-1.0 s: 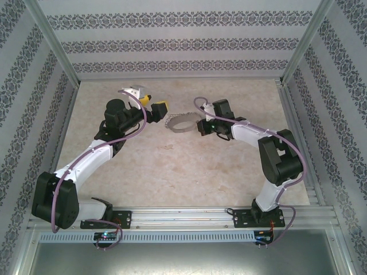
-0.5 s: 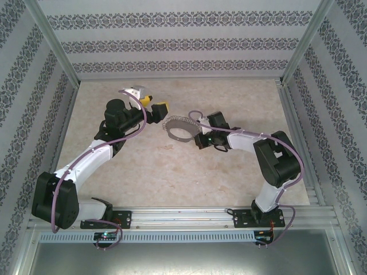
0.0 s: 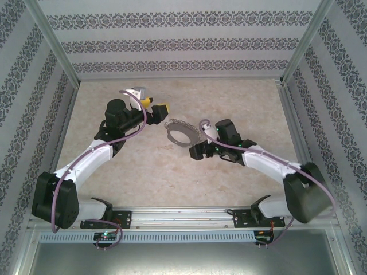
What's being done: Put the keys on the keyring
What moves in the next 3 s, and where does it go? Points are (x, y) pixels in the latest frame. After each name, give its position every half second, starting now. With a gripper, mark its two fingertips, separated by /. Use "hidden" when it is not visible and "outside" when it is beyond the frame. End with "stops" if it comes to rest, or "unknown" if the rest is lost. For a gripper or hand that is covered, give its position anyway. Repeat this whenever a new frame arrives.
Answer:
robot's left gripper: (153, 99)/(168, 105) (141, 104)/(159, 109) (117, 117)/(138, 122) (113, 131)/(134, 134) (111, 124)/(130, 126) stops
robot's right gripper: (190, 151)/(201, 146) (212, 125)/(230, 123) (247, 112)/(268, 118) (249, 124)/(269, 129) (239, 126)/(258, 127) stops

